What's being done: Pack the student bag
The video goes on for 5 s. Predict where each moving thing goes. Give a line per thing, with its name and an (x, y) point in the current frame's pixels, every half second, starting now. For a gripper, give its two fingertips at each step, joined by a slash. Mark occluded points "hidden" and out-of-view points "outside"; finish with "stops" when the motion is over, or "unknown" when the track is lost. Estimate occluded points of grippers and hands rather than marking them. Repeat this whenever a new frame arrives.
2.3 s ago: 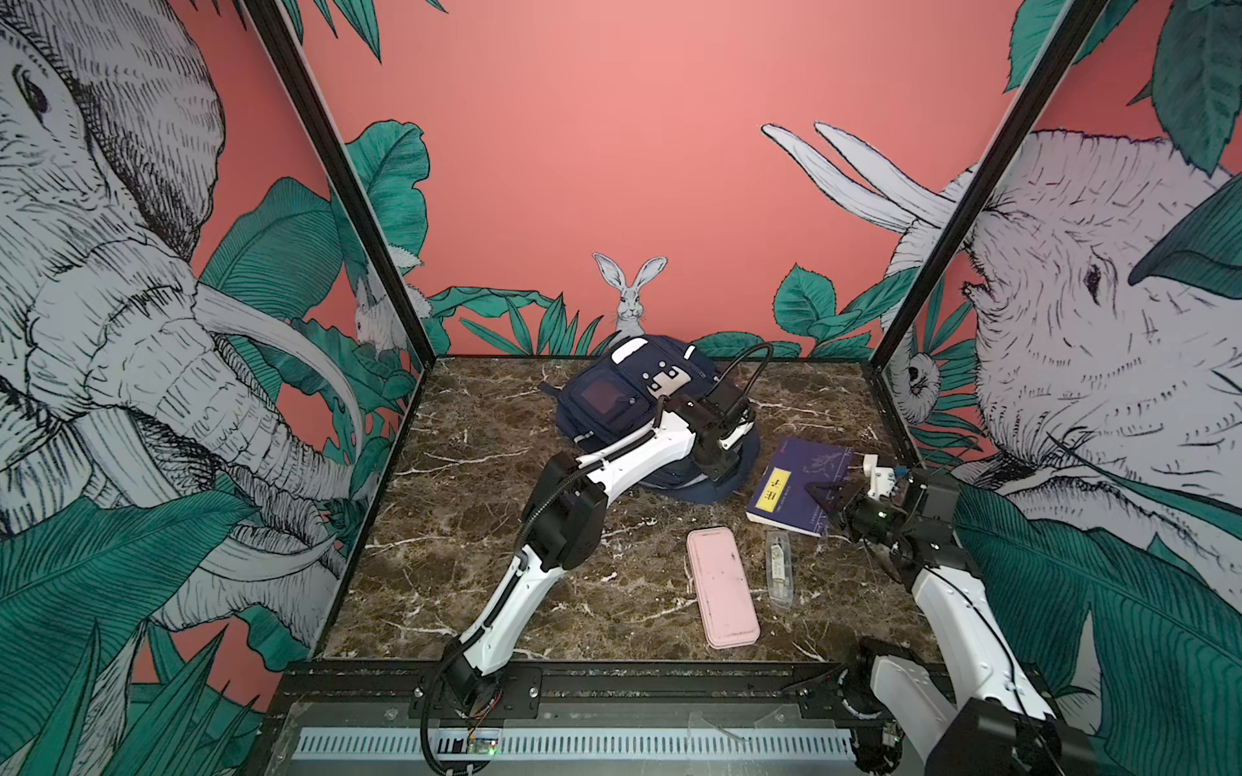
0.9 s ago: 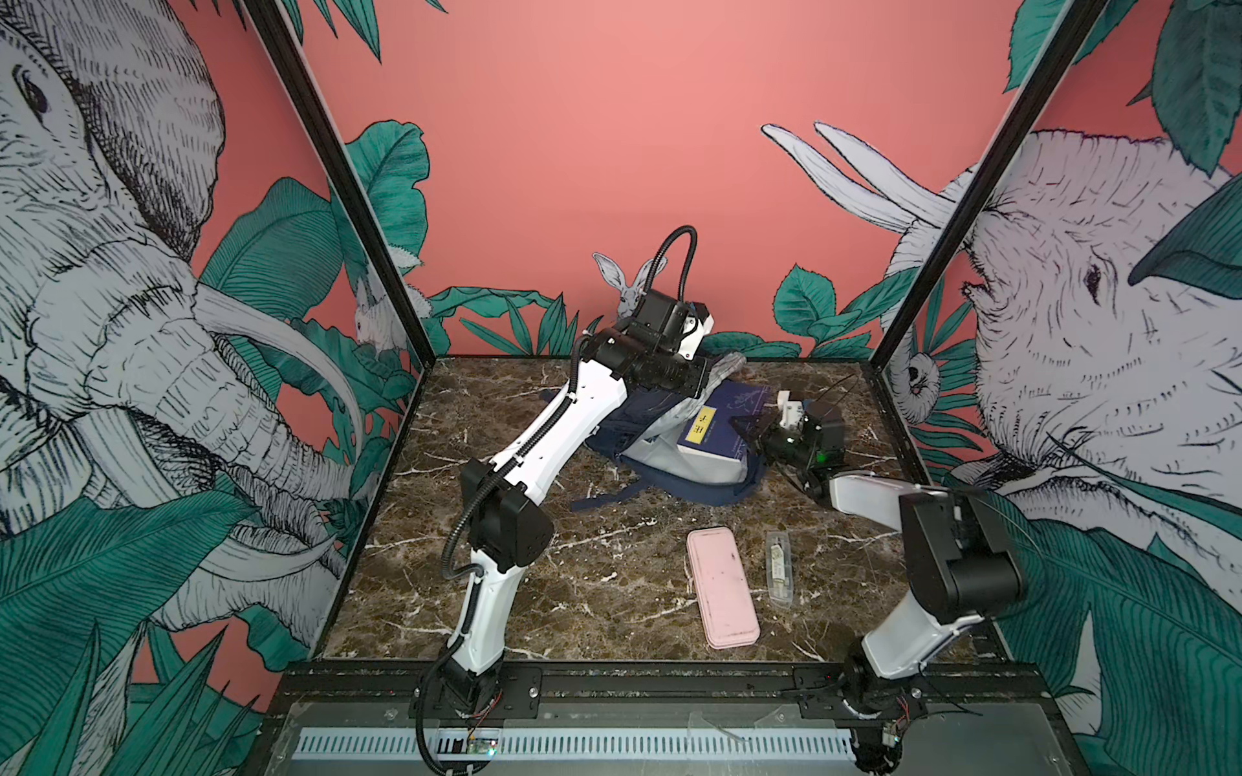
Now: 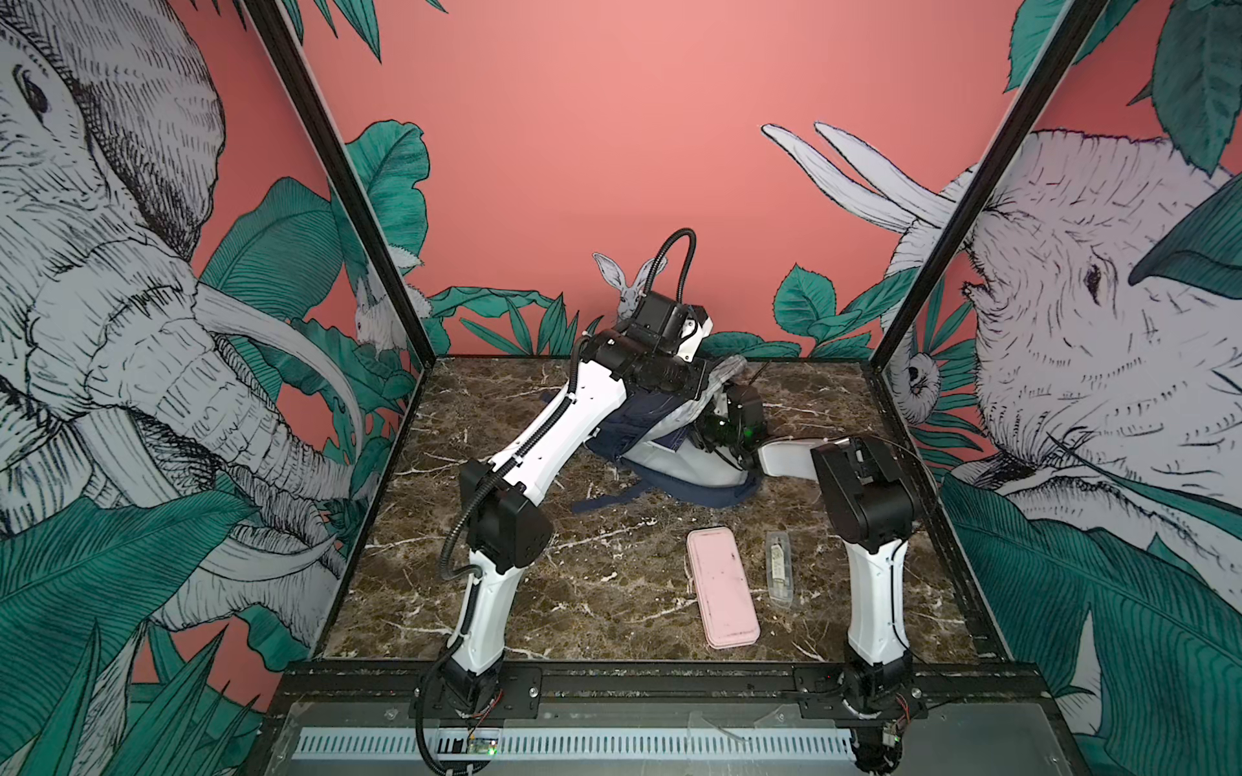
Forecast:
left gripper: (695, 396)/(701, 390) (693, 400)/(699, 394) (693, 400)/(699, 394) (692, 402)/(698, 396) (692, 402)/(698, 397) (696, 405)/(702, 400) (701, 412)/(707, 406) (725, 437)/(731, 432) (632, 444)/(638, 435) (597, 452)/(603, 443) (584, 462)/(590, 454)
right gripper: (693, 425)/(693, 435) (689, 431)/(689, 440) (692, 424)/(693, 435) (693, 423)/(695, 435) (693, 423)/(695, 435) (699, 426)/(703, 436) (705, 433)/(714, 443) (746, 467)/(754, 478) (712, 495)/(718, 506) (687, 505)/(693, 515) (670, 510)/(675, 518)

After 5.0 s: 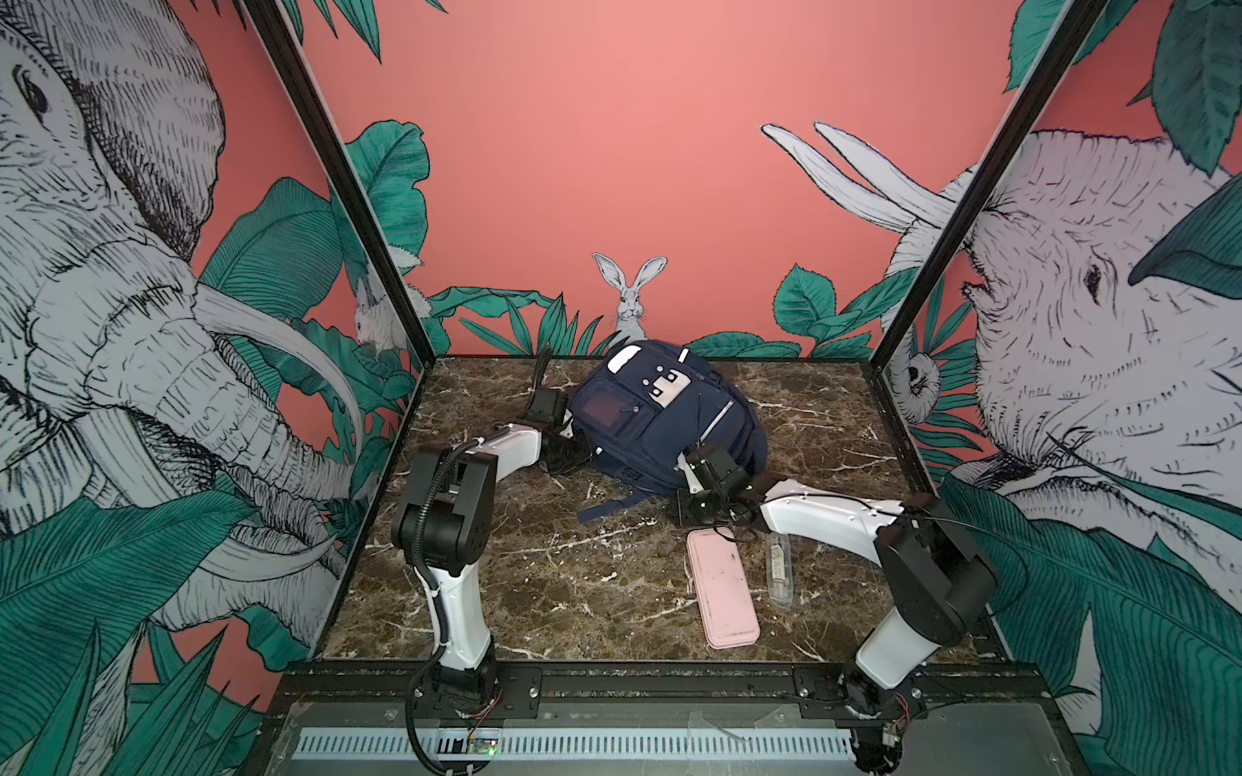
left gripper: (584, 462)/(590, 454) (594, 444)/(600, 436) (605, 439)/(609, 432) (612, 436)/(616, 428) (613, 435)/(617, 428) (615, 435)/(619, 427) (606, 433)/(610, 425) (591, 435)/(597, 427) (591, 424)/(596, 416) (590, 438)/(595, 429) (596, 465)/(602, 456)
right gripper: (670, 510)/(675, 518) (679, 493)/(685, 501) (661, 479)/(667, 487) (649, 470)/(655, 477) (648, 465)/(654, 473) (647, 461)/(652, 468) (660, 481)/(666, 489) (701, 497)/(707, 506) (698, 503)/(704, 512) (662, 509)/(668, 516) (645, 510)/(651, 518)

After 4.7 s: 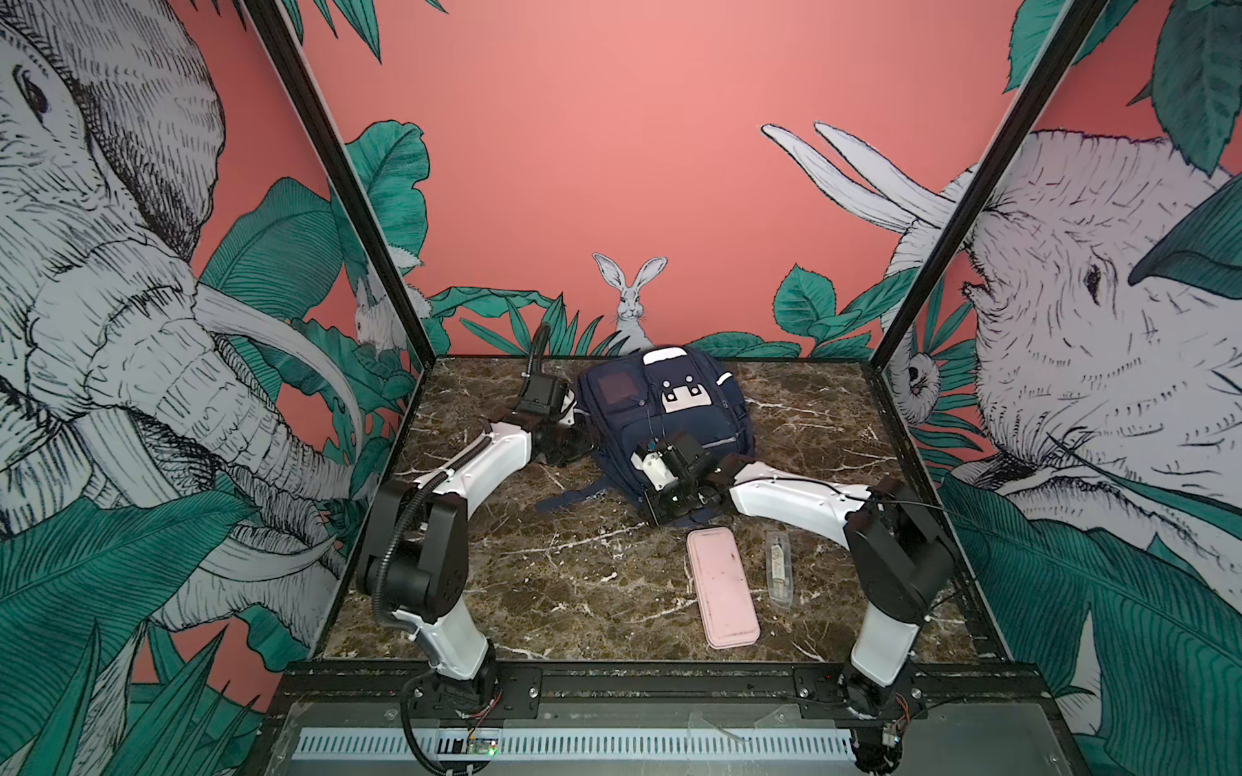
left gripper: (588, 452)/(594, 442) (602, 474)/(608, 464) (602, 477)/(607, 468) (593, 469)/(599, 459) (591, 457)/(597, 447) (587, 451)/(593, 441) (599, 468)/(605, 459) (609, 481)/(615, 471) (608, 478)/(614, 468) (583, 471)/(590, 461) (592, 471)/(598, 461)
right gripper: (646, 510)/(652, 518) (645, 510)/(651, 518) (650, 514)/(656, 521) (681, 514)/(687, 522) (691, 512)/(697, 520) (665, 510)/(671, 518) (658, 510)/(664, 518) (655, 510)/(660, 518) (651, 512)/(657, 520) (659, 515)/(665, 523) (669, 518)/(675, 525)

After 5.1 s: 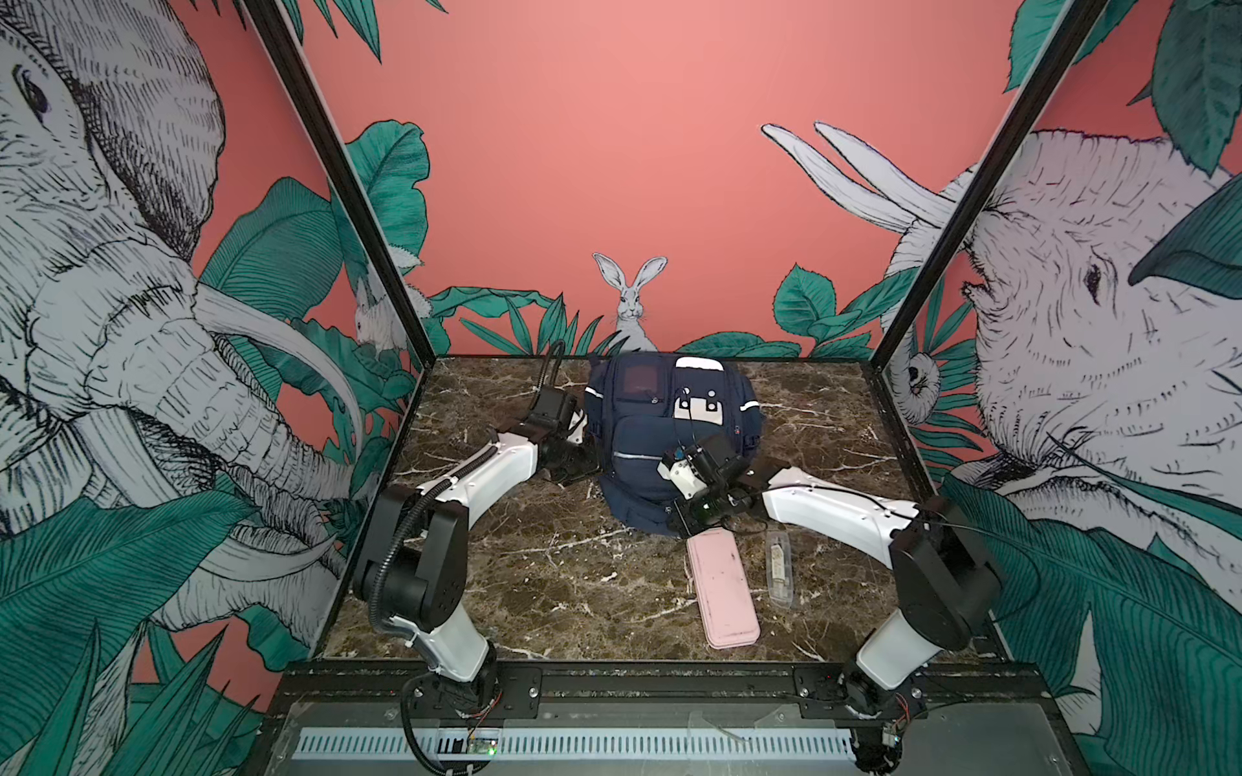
left gripper: (596, 471)/(602, 462) (615, 495)/(620, 484) (614, 497)/(620, 487) (607, 492)/(612, 482) (590, 474)/(596, 464) (586, 456)/(592, 448) (607, 495)/(612, 486) (613, 497)/(619, 487) (607, 490)/(613, 481) (593, 483)/(598, 474) (586, 482)/(592, 472)
right gripper: (671, 518)/(677, 526) (653, 520)/(658, 527) (650, 522)/(656, 529) (658, 527)/(664, 535) (679, 519)/(685, 527) (671, 514)/(677, 522) (653, 518)/(658, 525) (647, 517)/(653, 524) (664, 510)/(670, 518) (693, 501)/(699, 508) (711, 491)/(717, 499)

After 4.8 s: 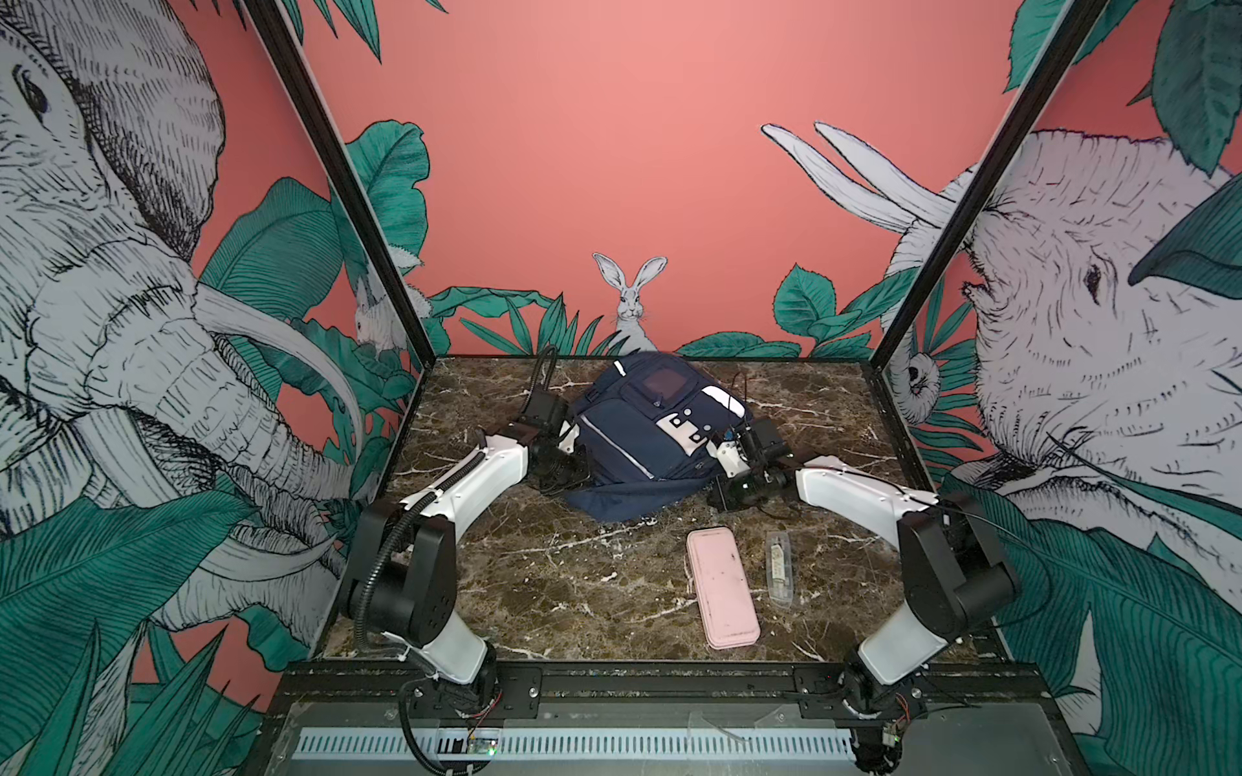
left gripper: (584, 479)/(590, 469) (590, 485)/(596, 475) (596, 491)/(602, 481) (601, 487)/(607, 477) (605, 483)/(611, 473) (604, 480)/(610, 472) (601, 478)/(607, 470) (600, 477)/(605, 469) (600, 477)/(606, 469) (601, 475)/(607, 467) (604, 463)/(608, 455)
right gripper: (710, 495)/(716, 502) (712, 485)/(718, 493) (714, 475)/(720, 483) (706, 469)/(711, 477) (698, 462)/(703, 469) (695, 463)/(701, 471) (699, 464)/(705, 471) (708, 467)/(714, 474) (706, 470)/(712, 478) stops

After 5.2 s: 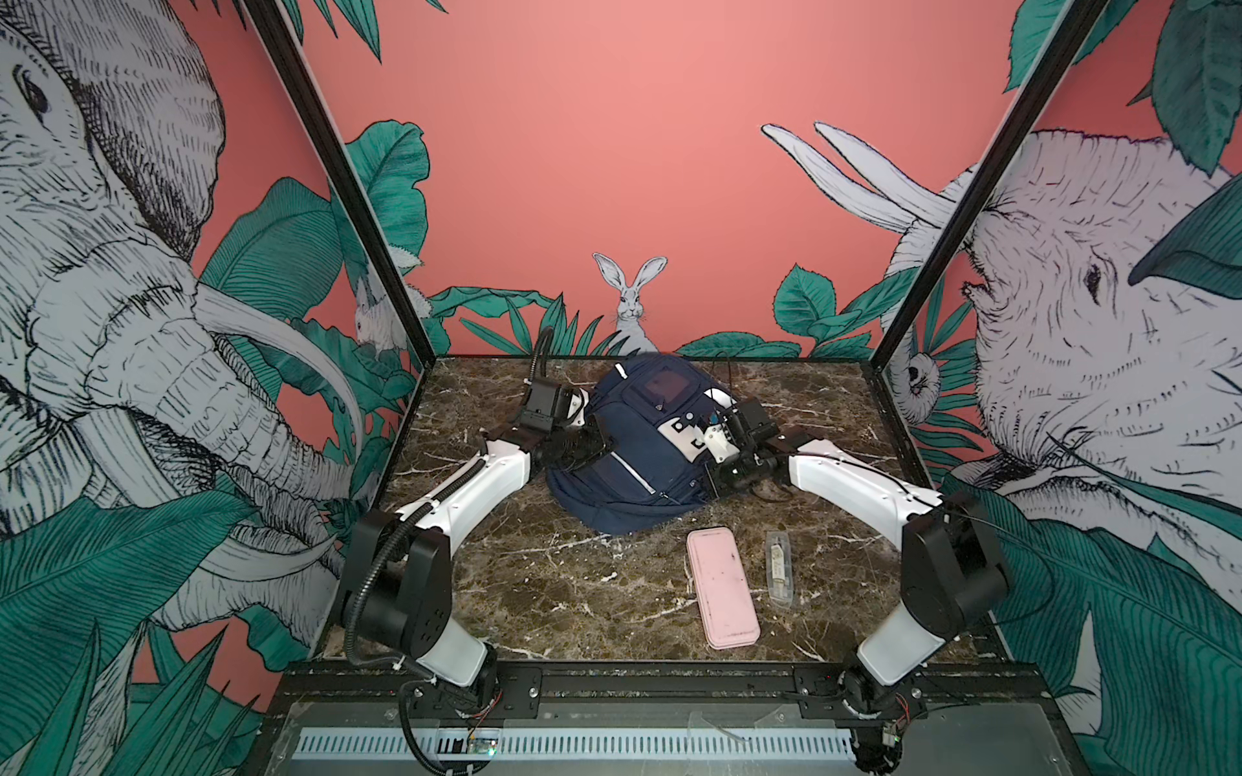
left gripper: (605, 452)/(609, 444) (607, 456)/(611, 448) (600, 504)/(609, 491) (608, 500)/(616, 487) (610, 483)/(616, 473) (614, 468)/(618, 460) (619, 460)/(623, 453) stops
right gripper: (704, 479)/(710, 487) (704, 491)/(710, 499) (702, 493)/(708, 501) (702, 493)/(708, 501) (700, 494)/(706, 502) (698, 494)/(703, 501) (695, 491)/(701, 499) (690, 489)/(696, 497) (678, 490)/(684, 498) stops

